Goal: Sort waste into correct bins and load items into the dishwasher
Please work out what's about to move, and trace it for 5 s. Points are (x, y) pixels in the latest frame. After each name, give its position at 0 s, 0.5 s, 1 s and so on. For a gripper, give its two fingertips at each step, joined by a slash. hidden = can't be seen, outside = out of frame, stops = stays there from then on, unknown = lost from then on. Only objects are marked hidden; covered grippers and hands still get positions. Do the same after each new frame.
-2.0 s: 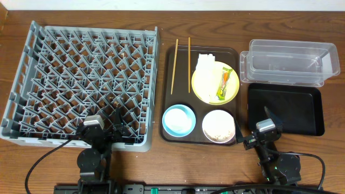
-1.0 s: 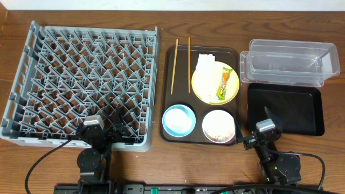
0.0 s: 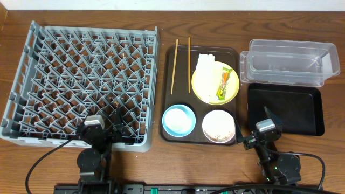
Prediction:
white paper napkin: (205, 76) (205, 76) (205, 76) (205, 76) (205, 76) (214, 63) (223, 50) (251, 58) (274, 65) stops
green and yellow snack wrapper: (224, 84) (224, 84) (224, 84) (224, 84) (224, 84) (224, 84) (224, 84) (224, 84) (224, 84) (224, 84) (236, 76)
left gripper: (80, 113)/(119, 108) (96, 100)/(120, 105) (113, 86)/(121, 102) (121, 84)/(125, 101) (127, 84)/(129, 100) stops
right gripper: (236, 121)/(266, 107) (233, 109)/(246, 92) (230, 96)/(226, 78) (216, 88)/(216, 77) (201, 81)/(208, 80) (211, 71)/(216, 69) (221, 60)/(225, 58) (247, 59)/(248, 52) (258, 63)/(258, 54) (216, 82)/(228, 81) (231, 76)/(237, 75)

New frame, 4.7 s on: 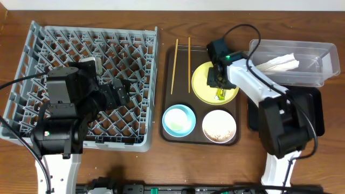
green and yellow snack wrapper: (224, 84) (244, 70) (257, 63) hidden (279, 61) stops
white cup: (177, 120) (177, 120) (177, 120) (177, 120) (177, 120) (177, 120) (176, 119) (178, 104) (175, 90) (170, 75) (169, 71)
left gripper: (127, 84)/(129, 100) (127, 84)/(129, 100) (127, 84)/(129, 101) (127, 85)/(129, 102) (125, 85)/(128, 103) (122, 86)/(125, 105) (122, 86)/(125, 105) (126, 83)/(129, 101) (140, 81)/(143, 94) (156, 79)/(160, 86) (156, 79)/(160, 85)
right gripper: (218, 85)/(225, 85) (239, 71)/(245, 69) (251, 63)/(253, 58) (250, 64)/(247, 52) (204, 95)/(203, 87) (182, 109)/(191, 106) (180, 119)/(187, 116) (185, 106)/(188, 102) (185, 88)/(187, 84) (184, 70)/(183, 65) (180, 65)/(179, 59)

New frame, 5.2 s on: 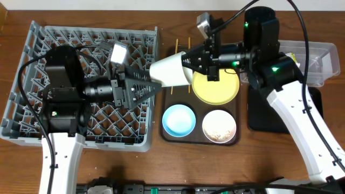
white cup: (171, 71) (177, 68) (172, 77) (165, 78) (132, 77) hidden (65, 113) (68, 119) (75, 125) (77, 126) hidden
left gripper: (158, 80)/(162, 86) (160, 80)/(165, 92) (160, 78)/(165, 90) (160, 79)/(165, 89) (129, 77)/(134, 85) (78, 99)/(81, 108) (73, 103)/(62, 120) (77, 107)/(60, 127) (77, 106)/(59, 127) (110, 92)/(105, 110) (138, 87)/(138, 102)
right gripper: (183, 63)/(182, 57) (191, 61)/(190, 55) (188, 66)/(186, 60) (179, 69)/(177, 61) (180, 78)/(178, 72) (188, 82)/(185, 77) (191, 85)/(187, 79) (190, 86)/(187, 80) (191, 86)/(187, 81) (199, 98)/(197, 90) (202, 117)/(207, 113)

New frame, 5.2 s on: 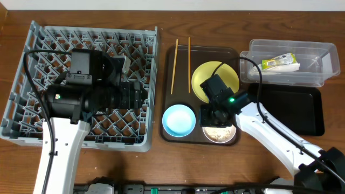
pale pink bowl: (219, 126) (222, 127) (222, 117) (245, 101) (263, 95) (268, 95) (268, 95) (267, 97) (266, 97) (264, 94) (234, 105)
rice and food scraps: (219, 129) (221, 130) (222, 119) (245, 103) (265, 106) (269, 116) (271, 116) stops
right gripper: (202, 124)/(211, 123) (205, 123)/(211, 123) (206, 116)/(211, 115) (234, 99)/(233, 95) (259, 96)/(257, 90) (266, 96)/(265, 92) (265, 97)/(264, 92) (264, 99)/(263, 94) (262, 99)/(261, 94) (261, 97)/(260, 93) (226, 111)/(225, 106)

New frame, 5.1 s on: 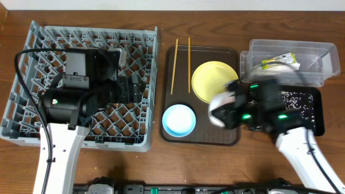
pale pink bowl: (224, 109) (221, 124) stops
wooden chopstick: (189, 65) (189, 65) (189, 65) (189, 65) (189, 65) (189, 65) (187, 65) (177, 67) (155, 70) (143, 86) (143, 87)
left gripper: (144, 81)/(143, 97) (144, 78)/(143, 95) (155, 75)/(154, 91) (173, 72)/(178, 79) (181, 67)/(191, 69) (183, 64)/(192, 66) (184, 66)/(190, 68) (175, 68)/(179, 69) (154, 68)/(158, 69) (142, 82)/(146, 83) (139, 78)/(149, 80)
right gripper: (214, 116)/(212, 112) (205, 131)/(210, 129) (217, 106)/(220, 96) (227, 92)/(225, 77) (227, 94)/(225, 79) stops

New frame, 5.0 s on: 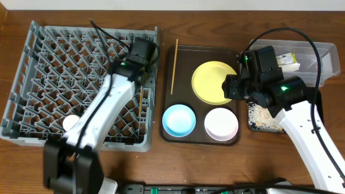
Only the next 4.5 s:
wooden chopstick: (175, 66) (175, 66) (175, 66) (176, 67) (175, 64) (167, 68) (156, 74) (146, 81) stops
left gripper: (139, 78)/(149, 80) (163, 71)/(174, 73) (169, 71)/(180, 74) (172, 74)/(177, 76) (171, 73)/(175, 74) (163, 75)/(170, 77) (154, 79)/(163, 82) (144, 84)/(156, 86) (185, 100)/(194, 104) (203, 115)/(211, 121)
right gripper: (226, 95)/(224, 81) (226, 95)/(224, 81) (225, 95)/(223, 81) (225, 95)/(223, 81) (225, 95)/(223, 81) (225, 95)/(223, 81) (225, 95)/(223, 81) (225, 95)/(223, 81) (234, 96)/(232, 81) (285, 95)/(285, 82)

